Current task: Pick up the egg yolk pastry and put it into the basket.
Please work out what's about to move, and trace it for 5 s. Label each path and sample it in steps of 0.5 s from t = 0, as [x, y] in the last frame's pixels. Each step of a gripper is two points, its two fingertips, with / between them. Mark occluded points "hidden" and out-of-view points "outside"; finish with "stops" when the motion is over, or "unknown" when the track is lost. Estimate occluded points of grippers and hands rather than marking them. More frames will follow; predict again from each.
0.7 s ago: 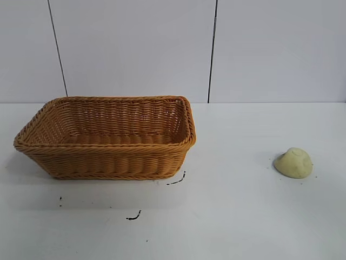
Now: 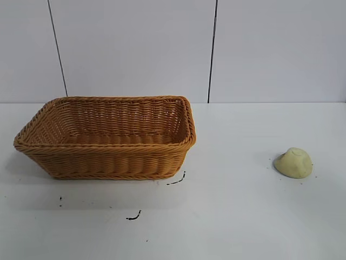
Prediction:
pale yellow egg yolk pastry: [294, 163] [294, 163] [294, 163] [294, 163] [294, 163] [294, 163] [295, 161] [297, 155] [298, 102] [266, 68] [193, 59]
black robot gripper: outside outside outside [304, 103]/[345, 102] [287, 130]/[330, 128] [272, 155]/[313, 152] [278, 166]/[312, 160] [289, 161]/[310, 151] [289, 108]/[312, 98] [257, 74]/[281, 63] [184, 64]/[207, 54]

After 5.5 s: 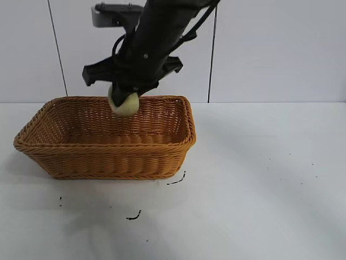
pale yellow egg yolk pastry: [124, 100] [122, 115] [120, 131] [119, 140] stops
black robot gripper: [117, 106]/[136, 96] [115, 92]/[142, 85] [112, 79]/[148, 74] [154, 69]/[193, 66] [251, 65]/[289, 65] [290, 78]/[333, 79] [325, 60]/[345, 61] outside outside outside outside

